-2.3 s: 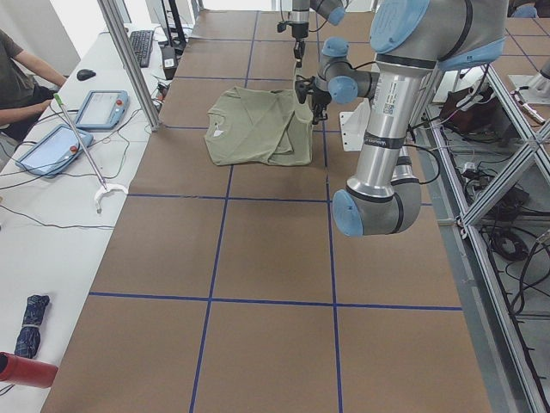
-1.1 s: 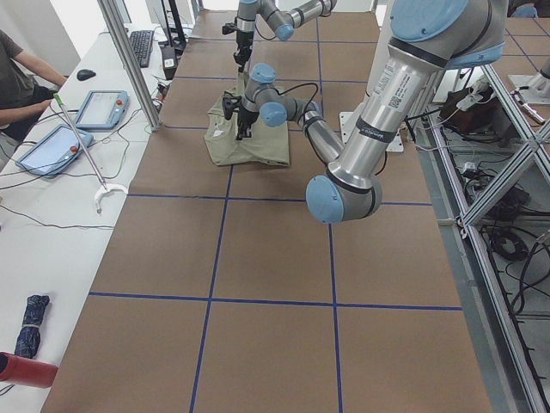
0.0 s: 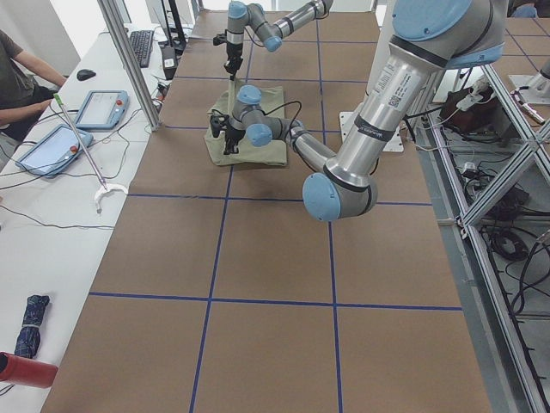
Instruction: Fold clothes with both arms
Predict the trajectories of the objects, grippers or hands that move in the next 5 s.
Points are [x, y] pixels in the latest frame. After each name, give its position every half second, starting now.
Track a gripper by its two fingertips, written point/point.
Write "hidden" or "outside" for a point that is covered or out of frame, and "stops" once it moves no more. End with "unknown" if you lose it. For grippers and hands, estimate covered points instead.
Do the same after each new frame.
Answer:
robot's left gripper: [226, 153]/[226, 152] [223, 151]/[223, 150] [219, 150]/[219, 149] [215, 150]/[215, 149] [214, 150]/[214, 149] [214, 149]/[214, 148] [215, 153]/[213, 143] [217, 152]/[213, 136] stops
robot's right gripper: [232, 81]/[232, 81] [230, 82]/[230, 82] [230, 83]/[230, 82] [226, 83]/[226, 83] [225, 83]/[225, 83] [224, 83]/[225, 83] [222, 85]/[228, 82] [231, 84]/[240, 79] [261, 86]/[267, 80] [273, 92]/[279, 85] [274, 94]/[279, 89]

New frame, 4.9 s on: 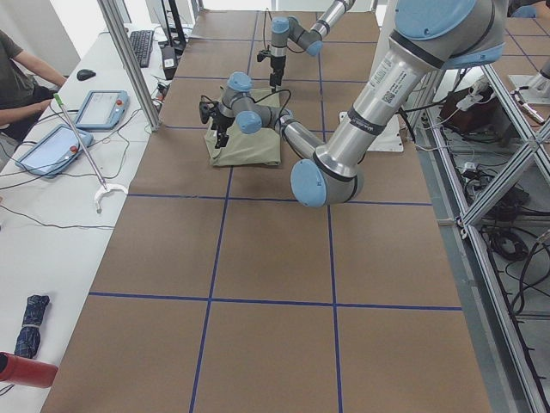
olive green shirt: [245, 127] [254, 121] [263, 115] [273, 109] [288, 102] [298, 98] stops
robot's left gripper: [217, 149]/[214, 132] [217, 149]/[214, 132] [217, 150]/[214, 133] [215, 146]/[212, 128] [217, 147]/[213, 129] [235, 138]/[232, 121] [285, 132]/[280, 116] [307, 138]/[298, 124] [305, 139]/[297, 125] [304, 139]/[296, 126] [300, 133]/[299, 131]
robot's right gripper: [274, 94]/[279, 88] [278, 93]/[278, 92] [291, 81]/[291, 81] [325, 72]/[325, 72] [348, 73]/[348, 69] [322, 72]/[324, 66] [283, 62]/[288, 59] [275, 61]/[279, 59] stops

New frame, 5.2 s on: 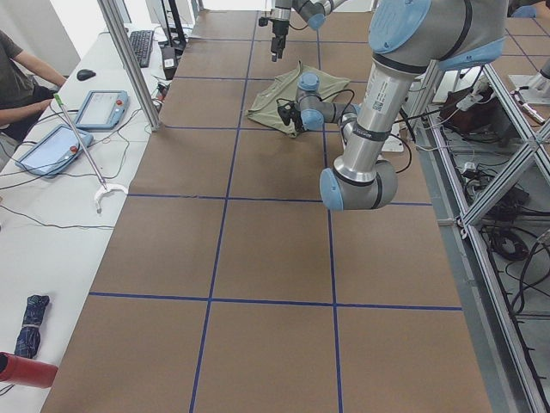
olive green shirt: [297, 98] [290, 101] [283, 107] [275, 115] [266, 120] [256, 122] [252, 123] stops
robot's left gripper: [297, 132]/[297, 132] [276, 132]/[276, 131] [256, 139]/[255, 139] [235, 145]/[235, 145] [214, 143]/[214, 143] [202, 134]/[202, 134] [198, 138]/[198, 131] [197, 143]/[198, 127] [212, 146]/[213, 129] [228, 140]/[229, 122] [231, 139]/[232, 121]
robot's right gripper: [274, 63]/[279, 60] [274, 63]/[279, 61] [274, 65]/[278, 62] [273, 66]/[278, 63] [274, 66]/[278, 63] [274, 66]/[278, 63] [273, 66]/[278, 63] [272, 70]/[276, 66] [271, 84]/[272, 76] [274, 100]/[273, 89] [284, 111]/[281, 99]

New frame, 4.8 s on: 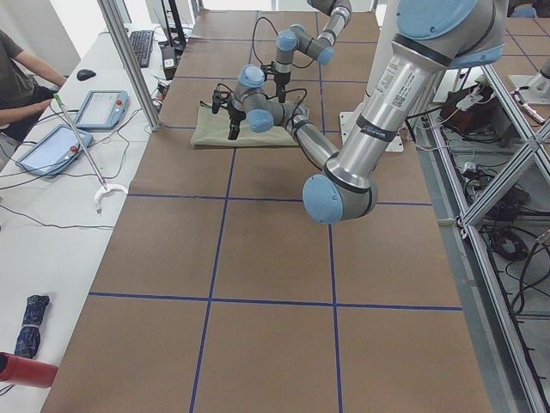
robot's left gripper: [230, 139]/[232, 121] [231, 139]/[232, 121] [231, 140]/[233, 121] [231, 139]/[233, 121] [232, 138]/[233, 119] [232, 135]/[233, 116] [232, 131]/[233, 113] [232, 129]/[234, 110] stops
robot's right gripper: [280, 108]/[278, 97] [288, 111]/[284, 99] [291, 110]/[287, 97] [293, 109]/[289, 96] [292, 105]/[288, 92] [291, 100]/[287, 87] [281, 94]/[278, 82] [267, 100]/[263, 88] [254, 107]/[251, 95] stops

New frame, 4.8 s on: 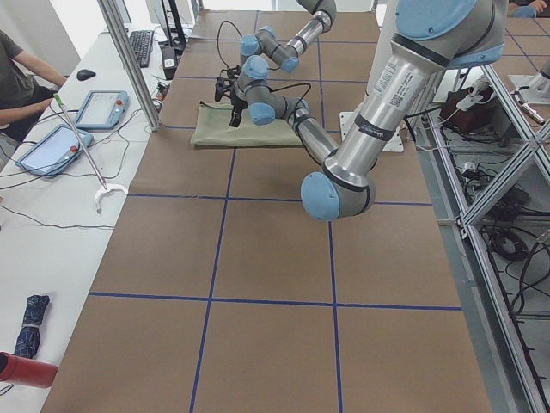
robot's left gripper: [232, 126]/[234, 107] [232, 125]/[234, 106] [232, 124]/[234, 105] [232, 123]/[234, 104] [233, 124]/[235, 105] [259, 130]/[258, 111] [293, 136]/[286, 120] [305, 142]/[297, 127] [308, 145]/[300, 131] [308, 147]/[301, 134] [308, 148]/[301, 137]
robot's right gripper: [252, 107]/[248, 95] [253, 108]/[250, 96] [251, 103]/[248, 92] [251, 100]/[248, 89] [247, 98]/[244, 87] [256, 88]/[252, 78] [272, 81]/[270, 72] [276, 81]/[273, 72] stops

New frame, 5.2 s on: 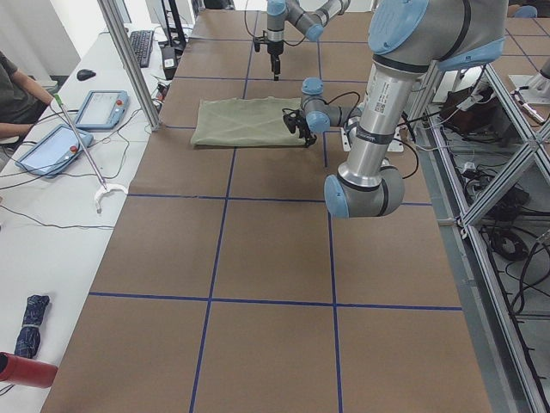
robot's left gripper: [307, 147]/[302, 138] [305, 143]/[303, 140] [305, 137]/[304, 137] stops
robot's right gripper: [277, 82]/[274, 73] [277, 82]/[274, 73] [279, 83]/[277, 75] [292, 92]/[294, 83] [305, 102]/[310, 93] [303, 105]/[310, 96] [299, 109]/[306, 100] [300, 110]/[306, 100] [300, 111]/[307, 101] [301, 111]/[306, 104] [304, 108]/[304, 108]

